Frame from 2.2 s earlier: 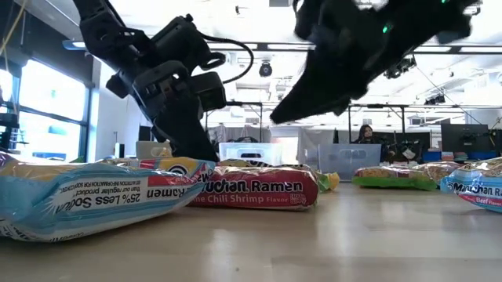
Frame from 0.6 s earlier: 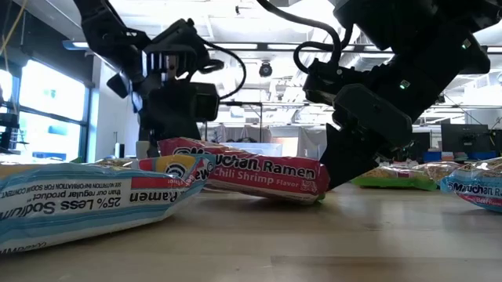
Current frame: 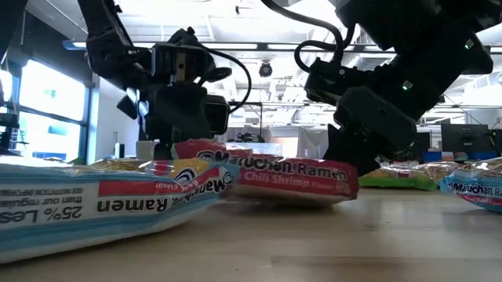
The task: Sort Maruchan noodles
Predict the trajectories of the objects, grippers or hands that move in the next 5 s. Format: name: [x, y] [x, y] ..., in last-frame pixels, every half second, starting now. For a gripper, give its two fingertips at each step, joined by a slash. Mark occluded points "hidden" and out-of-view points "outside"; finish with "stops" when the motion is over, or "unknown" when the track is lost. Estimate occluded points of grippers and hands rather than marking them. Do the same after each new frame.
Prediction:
pink and green chili shrimp ramen packet: [265, 173] [257, 170] [261, 171] [263, 184] [267, 158] [263, 146] [263, 146] [252, 143] [255, 123] [269, 98] [303, 104]
robot's left gripper: [207, 174]/[211, 147] [223, 173]/[226, 149] [220, 164]/[220, 162] [229, 152]/[229, 152] [237, 114]/[237, 114] [241, 101]/[241, 101] [244, 102]/[244, 102] [250, 98]/[249, 98] [235, 79]/[234, 78] [210, 66]/[210, 66] [207, 74]/[207, 74]
robot's right gripper: [313, 208]/[313, 208] [311, 206]/[311, 206] [306, 203]/[306, 203] [318, 155]/[320, 157] [278, 96]/[284, 121] [270, 101]/[273, 127] [261, 116]/[263, 132] [258, 115]/[259, 123] [264, 110]/[263, 118] [263, 72]/[263, 75] [312, 95]/[310, 96]

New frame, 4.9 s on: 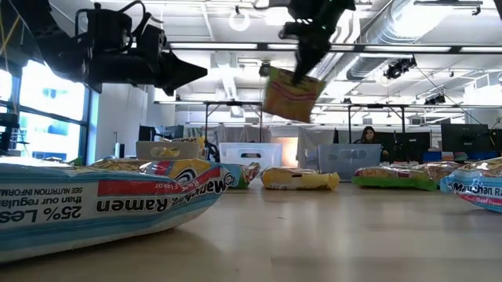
pink and green chili shrimp ramen packet: [293, 95] [330, 128] [330, 145] [328, 154] stops
robot's left gripper: [208, 73]/[208, 73] [207, 77]/[207, 76] [207, 78]/[207, 78] [207, 78]/[207, 78] [207, 80]/[207, 80] [207, 82]/[207, 82] [207, 84]/[207, 84] [205, 91]/[205, 91] [192, 103]/[192, 103] [206, 108]/[206, 108] [224, 112]/[224, 112]
robot's right gripper: [296, 85]/[296, 85] [329, 119]/[328, 119] [328, 137]/[327, 136] [326, 146]/[324, 145] [326, 146]/[323, 144] [322, 130]/[319, 128] [316, 85]/[316, 85] [311, 109]/[311, 109] [302, 113]/[302, 113] [368, 128]/[368, 128] [443, 161]/[443, 161]

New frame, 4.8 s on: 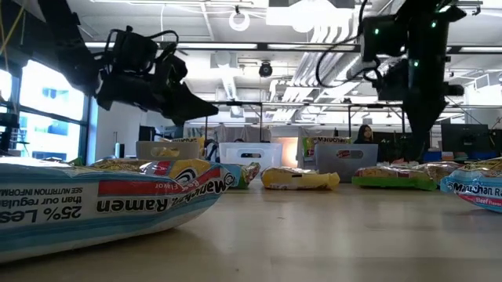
blue beef ramen packet: [442, 173] [447, 173] [459, 174] [451, 175] [393, 179] [384, 179] [384, 179] [384, 179] [385, 179] [377, 178] [337, 176]
pink and green chili shrimp ramen packet: [395, 178] [395, 178] [391, 178] [384, 178] [372, 177] hidden hidden hidden hidden hidden [403, 178]
yellow ramen packet: [300, 179] [300, 179] [300, 179] [299, 179] [298, 179] [297, 179] [297, 179] [297, 179] [297, 179] [294, 178] [282, 178]
robot's left gripper: [219, 112]/[219, 112] [225, 111]/[225, 111] [224, 112]/[224, 112] [224, 112]/[224, 112] [224, 112]/[224, 112] [224, 112]/[224, 112] [225, 112]/[225, 112] [224, 112]/[224, 112] [225, 112]/[225, 112] [228, 106]/[228, 105] [230, 104]/[228, 96]
robot's right gripper: [419, 142]/[419, 142] [459, 166]/[460, 166] [495, 162]/[495, 162] outside [384, 154]/[384, 154] [371, 149]/[371, 149] [364, 159]/[364, 159] [394, 169]/[394, 169] [388, 130]/[389, 130] [380, 169]/[381, 169] [323, 169]/[323, 169]

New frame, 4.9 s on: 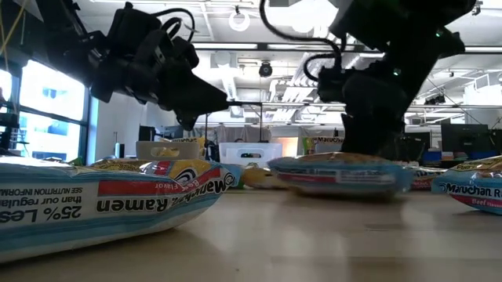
blue beef ramen packet: [340, 175] [328, 179] [318, 181] [309, 182] [307, 182] [306, 182] [301, 181] [294, 181] [291, 181] [286, 179] [283, 179]
robot's left gripper: [229, 105]/[227, 99] [236, 110]/[235, 101] [237, 111]/[237, 100] [236, 118]/[237, 108] [235, 155]/[236, 146] [237, 151]/[238, 141] [234, 150]/[235, 138] [229, 151]/[233, 135] [238, 171]/[240, 149] [244, 184]/[239, 173] [242, 176]/[239, 172]
robot's right gripper: [335, 178]/[335, 178] [332, 146]/[332, 146] [320, 167]/[320, 167] [340, 127]/[339, 127] [360, 152]/[359, 152] [359, 174]/[359, 174] [364, 204]/[364, 204] [356, 207]/[356, 207] [354, 207]/[354, 207] [353, 207]/[353, 207] [348, 204]/[347, 204]

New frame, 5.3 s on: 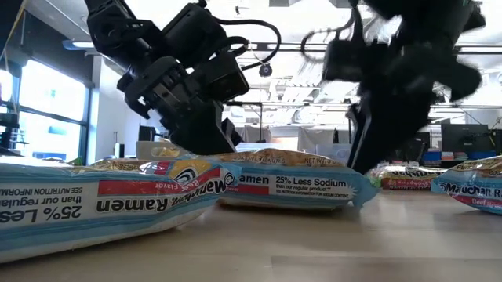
blue beef ramen packet: [279, 179] [279, 158] [278, 152] [282, 148] [285, 144] [288, 141] [281, 101] [273, 92] [253, 106] [263, 137] [260, 151]
robot's left gripper: [243, 174]/[243, 174] [260, 116]/[260, 116] [257, 106]/[257, 106] [261, 99]/[261, 99] [264, 96]/[264, 96] [258, 76]/[257, 75] [211, 64]/[210, 63] [207, 73]/[207, 73] [206, 77]/[206, 77] [205, 81]/[205, 81] [206, 85]/[206, 85]
robot's right gripper: [355, 172]/[350, 172] [313, 120]/[316, 143] [296, 95]/[295, 125] [294, 109]/[289, 143] [290, 109]/[288, 132] [293, 115]/[292, 125] [287, 86]/[286, 90] [275, 84]/[275, 85] [256, 102]/[256, 102] [264, 135]/[264, 135] [261, 146]/[261, 146]

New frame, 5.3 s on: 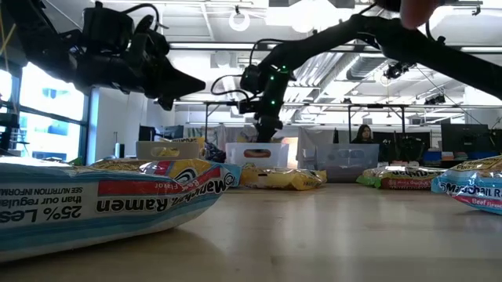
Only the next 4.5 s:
robot's left gripper: [206, 87]/[206, 87] [206, 88]/[206, 88] [205, 90]/[205, 90] [205, 89]/[205, 89] [207, 87]/[207, 87] [208, 84]/[208, 84] [206, 94]/[206, 94] [210, 91]/[210, 91] [214, 96]/[214, 96] [196, 127]/[196, 127]
robot's right gripper: [258, 151]/[258, 151] [253, 150]/[252, 146] [250, 123]/[250, 119] [254, 103]/[255, 103] [246, 138]/[246, 138] [245, 138]/[245, 138] [253, 116]/[253, 116] [267, 88]/[267, 88] [282, 91]/[282, 91] [282, 98]/[282, 98]

